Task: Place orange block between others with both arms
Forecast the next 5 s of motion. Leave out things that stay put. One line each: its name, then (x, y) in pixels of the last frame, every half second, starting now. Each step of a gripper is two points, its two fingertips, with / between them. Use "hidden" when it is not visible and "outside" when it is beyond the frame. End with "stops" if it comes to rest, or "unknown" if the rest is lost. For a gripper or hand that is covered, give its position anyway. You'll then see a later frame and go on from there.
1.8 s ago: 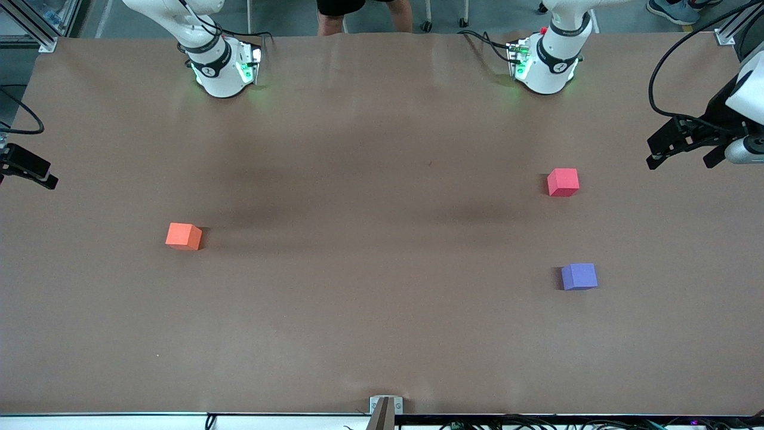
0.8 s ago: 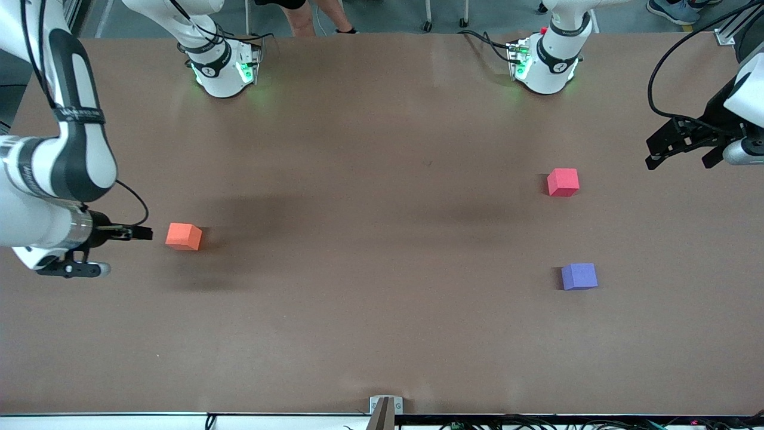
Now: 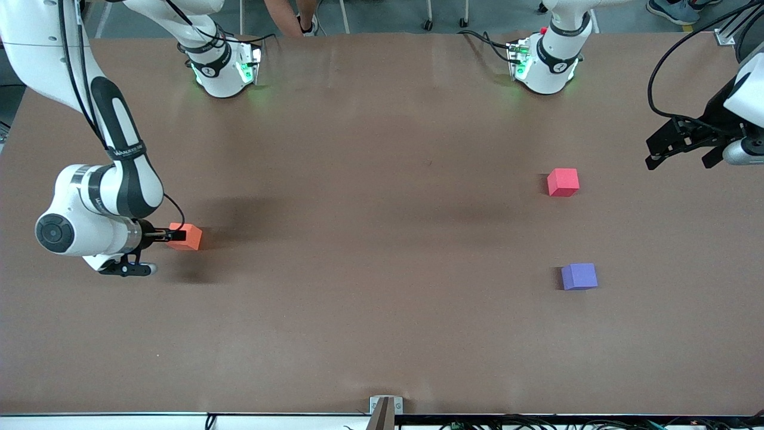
orange block: (184, 237) (183, 237) (183, 237) (188, 242) (228, 254) (305, 241) (352, 237) (366, 232) stops
robot's left gripper: (651, 166)/(703, 164) (651, 166)/(703, 164) (651, 166)/(703, 164) (651, 166)/(703, 164) (651, 166)/(703, 164) (651, 166)/(703, 164) (651, 166)/(702, 164) (647, 166)/(698, 164) (608, 175)/(655, 176) (493, 213)/(534, 210) (392, 228)/(428, 221)
robot's right gripper: (150, 234)/(181, 235) (157, 235)/(187, 236) (162, 235)/(191, 236) (170, 242)/(190, 242) (215, 261)/(234, 248) (299, 254)/(306, 234) (357, 246)/(357, 226) (365, 246)/(365, 219) (322, 257)/(331, 223) (206, 274)/(243, 247) (161, 259)/(207, 255)

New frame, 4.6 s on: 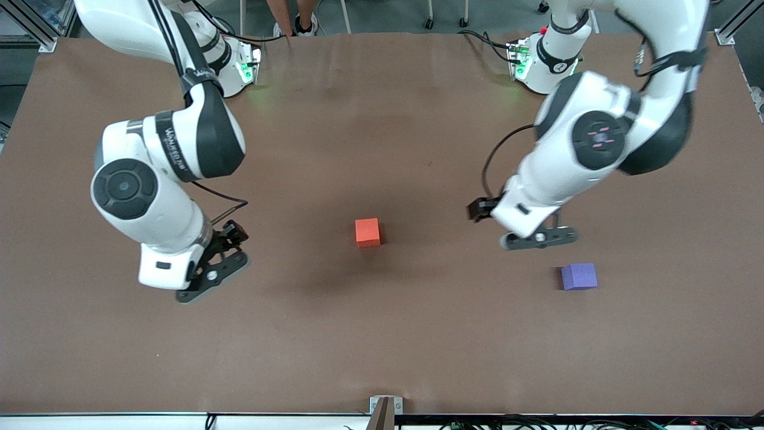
orange block: (368, 232) (368, 232) (368, 232) hidden hidden (368, 232) (390, 234) (445, 236) (510, 236) (575, 235) (575, 236)
robot's left gripper: (477, 218)/(516, 214) (384, 230)/(419, 222) (356, 242)/(388, 236) (349, 244)/(380, 238) (349, 242)/(380, 237) (353, 240)/(374, 236) (365, 240)/(383, 235) (443, 256)/(463, 248) (532, 246)/(553, 241) (568, 243)/(587, 240) (569, 242)/(587, 240)
robot's right gripper: (197, 273)/(236, 249) (152, 255)/(199, 254) (34, 234)/(81, 245) outside/(40, 215) outside/(39, 204) outside/(48, 187) (12, 185)/(61, 188) (12, 185)/(62, 188) (8, 185)/(59, 188) (15, 189)/(66, 191) (8, 190)/(59, 192)

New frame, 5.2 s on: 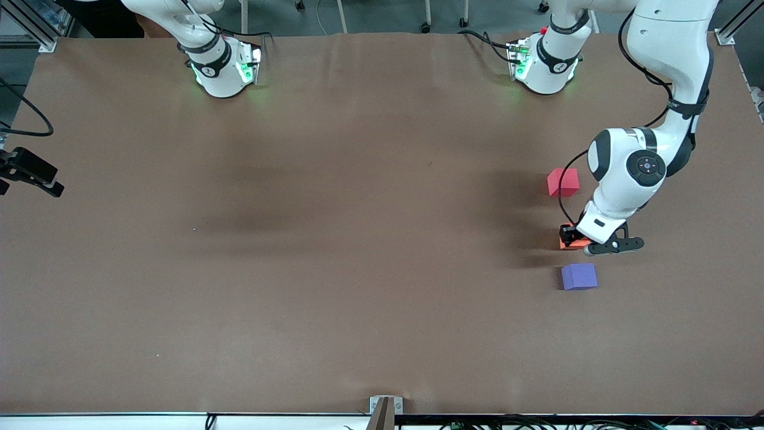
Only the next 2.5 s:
robot's left gripper: (567, 244)/(585, 242) (558, 243)/(576, 241) (562, 243)/(580, 241) (557, 241)/(585, 238) (569, 236)/(602, 232) (606, 219)/(647, 215)

